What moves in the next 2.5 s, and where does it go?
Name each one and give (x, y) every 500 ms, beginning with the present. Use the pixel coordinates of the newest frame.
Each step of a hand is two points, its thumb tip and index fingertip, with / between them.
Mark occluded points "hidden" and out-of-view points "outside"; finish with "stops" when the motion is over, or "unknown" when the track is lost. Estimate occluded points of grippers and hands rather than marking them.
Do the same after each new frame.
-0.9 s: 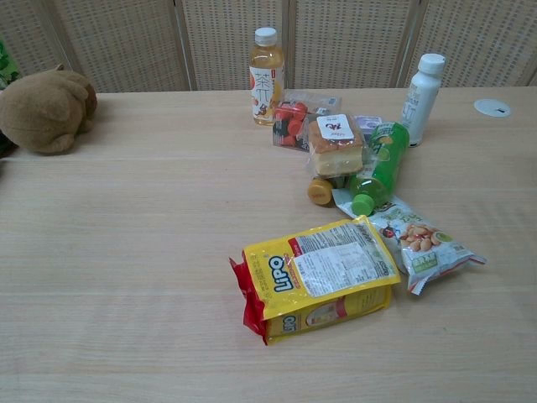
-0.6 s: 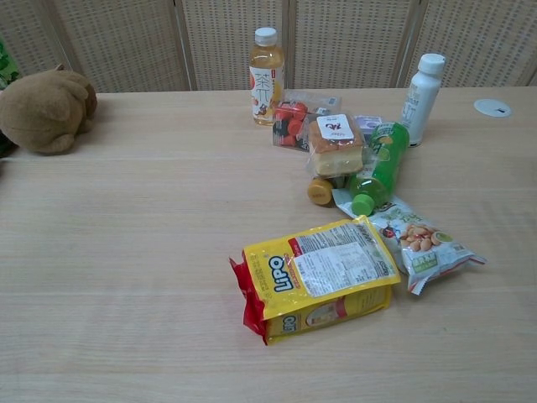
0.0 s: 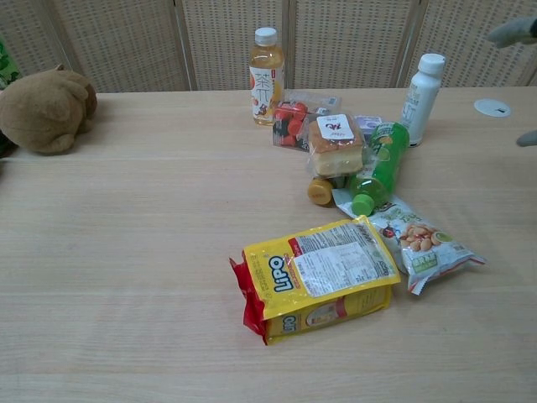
wrapped bread with white label: (336, 145) (336, 145) (336, 145) (329, 139) (340, 115) (366, 3)
five-fingered robot hand: (518, 142)/(488, 38) (389, 157)/(352, 76) (346, 177)/(314, 107) (332, 170)/(309, 113) (341, 143)/(322, 93) (367, 25)/(350, 0)

